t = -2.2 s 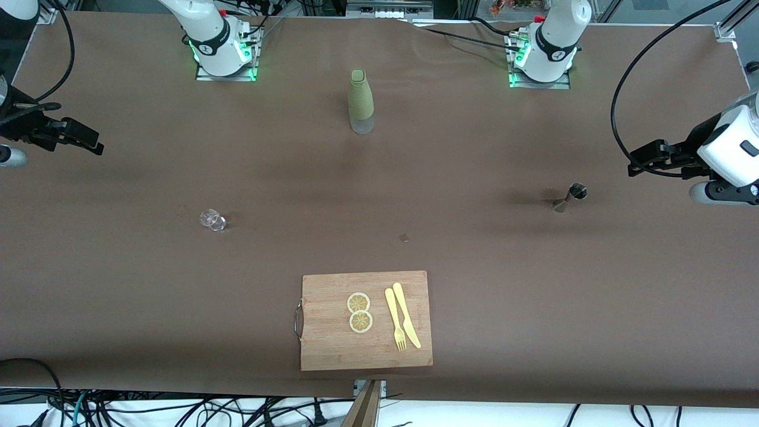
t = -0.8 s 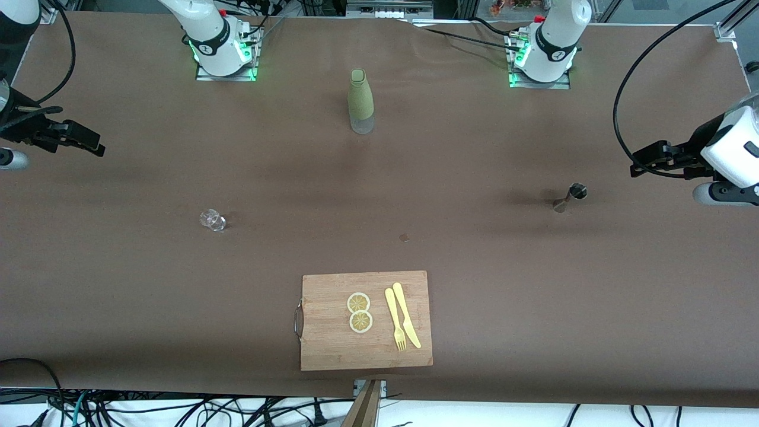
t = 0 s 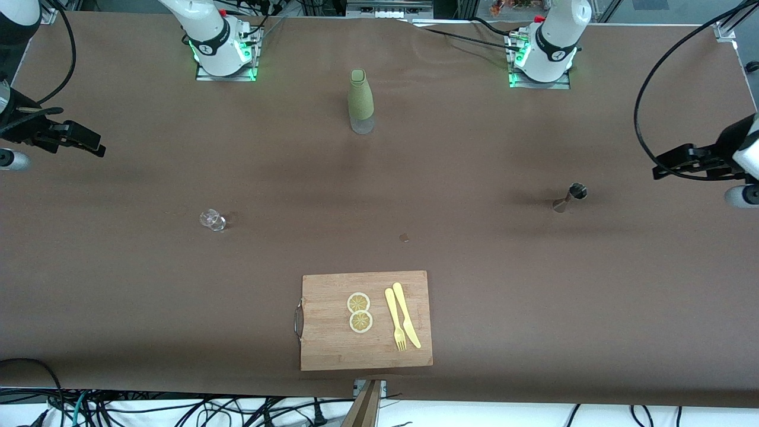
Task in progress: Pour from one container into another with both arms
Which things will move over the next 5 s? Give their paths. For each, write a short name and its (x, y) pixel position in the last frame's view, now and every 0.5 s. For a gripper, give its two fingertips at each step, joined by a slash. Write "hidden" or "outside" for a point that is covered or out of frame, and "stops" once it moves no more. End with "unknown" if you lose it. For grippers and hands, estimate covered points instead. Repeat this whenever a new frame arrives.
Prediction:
robot's left gripper: (655, 174)/(704, 174) (710, 168)/(754, 175) (715, 161)/(742, 178) (698, 163)/(710, 192) (656, 172)/(656, 206) (628, 173)/(626, 206) (612, 171)/(613, 202) (592, 172)/(594, 202) (573, 176)/(573, 205) (567, 178)/(567, 208) (565, 180)/(566, 209)
robot's right gripper: (57, 149)/(100, 153) (57, 149)/(100, 153) (55, 164)/(97, 156) (68, 185)/(96, 165) (107, 207)/(122, 176) (150, 228)/(155, 195) (186, 233)/(190, 202) (209, 239)/(211, 209) (220, 239)/(221, 210) (228, 232)/(229, 216) (229, 226)/(229, 222)

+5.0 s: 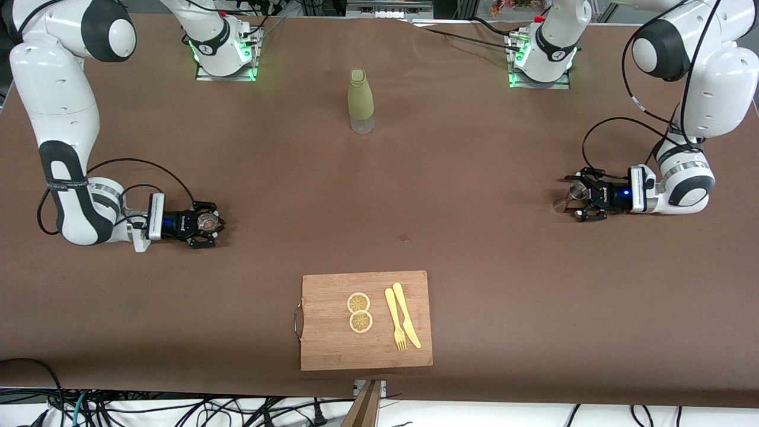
small clear glass cup: (210, 223) (206, 227) (213, 232) (219, 237) (228, 242) (260, 249) (303, 248) (333, 245) (346, 232) (353, 223) (357, 220)
metal jigger: (570, 197) (569, 194) (569, 194) (567, 199) (549, 207) (481, 221) (429, 223) (398, 222) (381, 223) (377, 223) (375, 223)
robot's left gripper: (565, 180)/(566, 209) (561, 185)/(561, 203) (560, 191)/(561, 198) (558, 196)/(558, 203) (545, 206)/(546, 213) (469, 220)/(468, 228) (421, 221)/(421, 228) (387, 217)/(387, 224) (378, 221)/(378, 228) (376, 221)/(376, 229) (371, 221)/(371, 229)
robot's right gripper: (229, 226)/(229, 222) (226, 229)/(226, 224) (237, 232)/(237, 227) (241, 239)/(240, 234) (248, 244)/(248, 239) (279, 252)/(279, 247) (326, 252)/(326, 247) (354, 253)/(354, 248) (363, 238)/(363, 233) (359, 229)/(359, 224) (373, 225)/(372, 220)

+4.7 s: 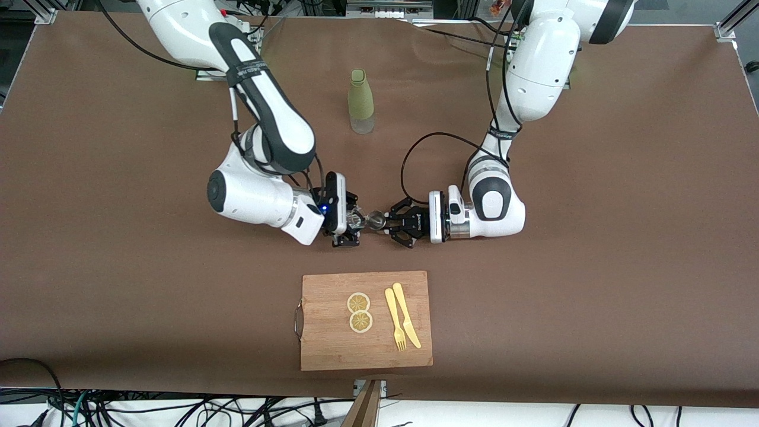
small clear glass cup: (356, 221) (358, 219) (362, 217) (372, 215) (365, 216) (342, 223) (311, 231) (235, 232) (212, 226) (218, 225) (222, 225)
metal jigger: (376, 223) (375, 223) (374, 223) (374, 223) (374, 223) (381, 229) (396, 236) (451, 237) (547, 214) (579, 200) (583, 195)
robot's left gripper: (374, 221)/(374, 229) (371, 222)/(371, 229) (371, 222)/(371, 229) (371, 222)/(371, 229) (371, 222)/(371, 229) (371, 223)/(371, 230) (389, 235)/(390, 243) (441, 239)/(441, 247) (543, 214)/(543, 221) (582, 197)/(583, 203) (575, 195)/(575, 201)
robot's right gripper: (366, 227)/(366, 222) (368, 227)/(368, 222) (361, 228)/(361, 223) (363, 224)/(363, 219) (360, 228)/(360, 223) (368, 226)/(369, 220) (328, 239)/(328, 233) (255, 235)/(255, 230) (230, 228)/(229, 223) (243, 227)/(243, 223) (240, 232)/(240, 217)

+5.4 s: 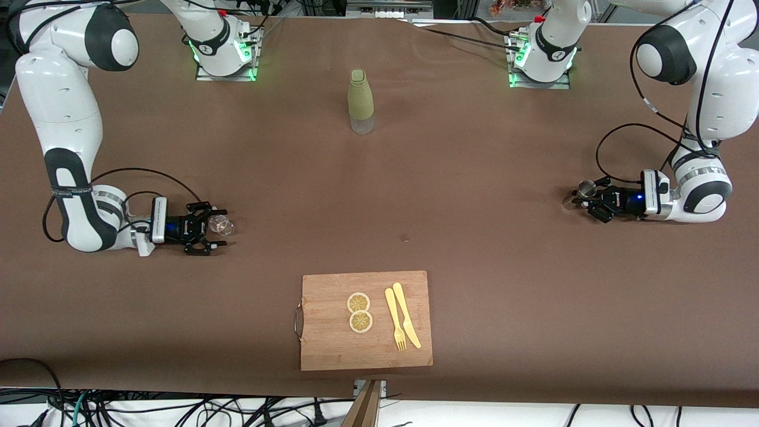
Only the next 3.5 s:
robot's left gripper: (572, 194)/(572, 201) (572, 190)/(572, 204) (611, 190)/(609, 219) (649, 190)/(648, 224) (627, 187)/(645, 213) (648, 184)/(681, 212) (652, 174)/(699, 187) (617, 176)/(667, 181)
robot's right gripper: (226, 241)/(226, 213) (179, 245)/(182, 213) (143, 240)/(147, 206) (99, 223)/(116, 192) (60, 182)/(97, 166) (75, 153)/(119, 149) (63, 143)/(108, 141) (65, 144)/(109, 142)

